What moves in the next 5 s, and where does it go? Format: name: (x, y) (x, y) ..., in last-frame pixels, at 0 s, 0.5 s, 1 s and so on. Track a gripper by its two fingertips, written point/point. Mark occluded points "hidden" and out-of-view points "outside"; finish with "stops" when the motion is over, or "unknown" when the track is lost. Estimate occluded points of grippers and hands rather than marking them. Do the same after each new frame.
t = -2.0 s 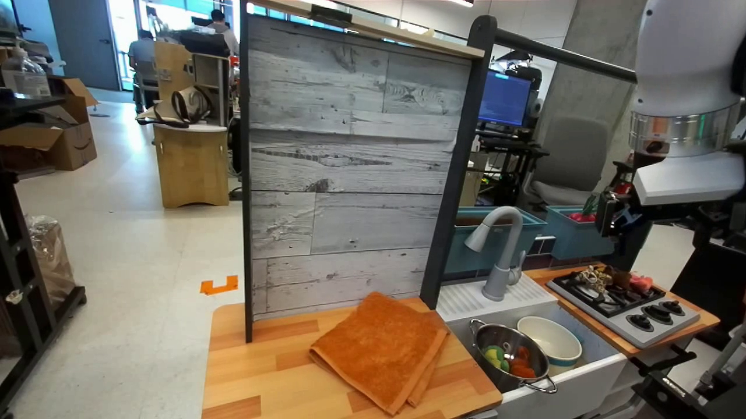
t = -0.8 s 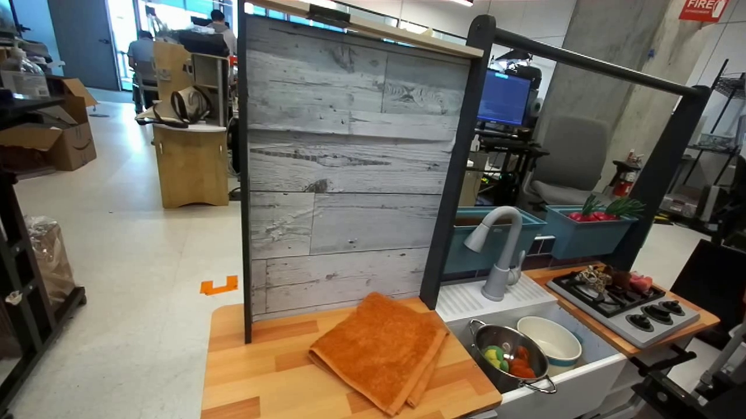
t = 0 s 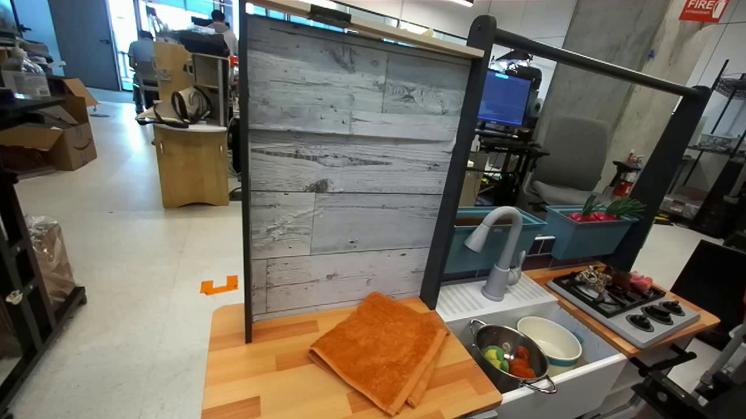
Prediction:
leopard-spotted plush toy: (593, 279) (593, 279) (593, 279) (593, 279) (593, 279) (593, 279) (599, 284) (608, 270) (606, 249) (560, 275) (555, 327)
gripper: outside/(736, 215) outside/(715, 208) (685, 218)/(645, 216) (617, 246)/(581, 246) (622, 266)/(588, 270) (609, 267)/(581, 270) (605, 278)/(596, 278) (607, 265)/(604, 265) (604, 241)/(602, 240) (559, 264)/(556, 265) (569, 267)/(551, 271)

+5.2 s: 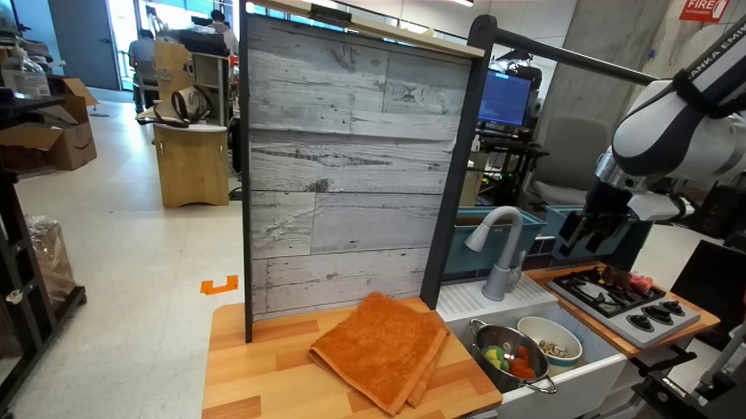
dark brown plush toy: (617, 277) (617, 277) (617, 277) (617, 277) (617, 278) (616, 275) (604, 255) (593, 235) (581, 247) (569, 264) (562, 290)
gripper: (590, 251)/(566, 255) (677, 235)/(639, 241) (676, 246)/(637, 251) (650, 252)/(615, 259) (638, 269)/(605, 276) (638, 283)/(618, 287) (624, 283)/(620, 283) (599, 246)/(596, 247) (589, 264)/(588, 265) (577, 278)/(576, 280) (585, 281)/(577, 288)

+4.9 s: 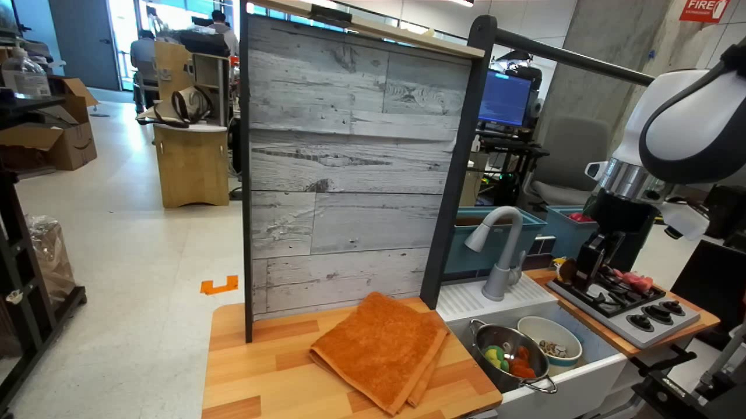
dark brown plush toy: (570, 272) (538, 338) stops
pink plush toy: (635, 282) (635, 282) (635, 282) (635, 282) (635, 282) (635, 282) (635, 282) (631, 276) (607, 247) (570, 248) (538, 296)
gripper: (584, 282)/(577, 288) (602, 267)/(585, 277) (675, 244)/(646, 251) (693, 243)/(661, 250) (685, 253)/(650, 260) (658, 269)/(625, 275) (645, 277)/(621, 282) (636, 281)/(628, 282) (616, 249)/(611, 250) (567, 242)/(563, 244) (527, 293)/(525, 297)

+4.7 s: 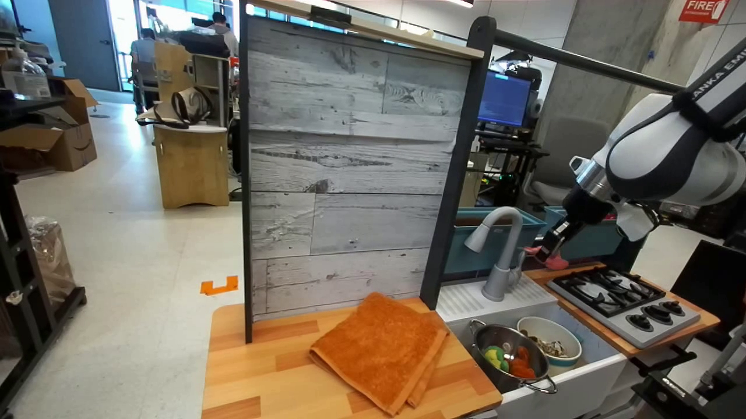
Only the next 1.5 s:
pink plush toy: (549, 257) (528, 330) (487, 346) (491, 333)
gripper: (543, 257)/(540, 259) (522, 331)/(521, 337) (483, 343)/(482, 351) (496, 327)/(494, 336)

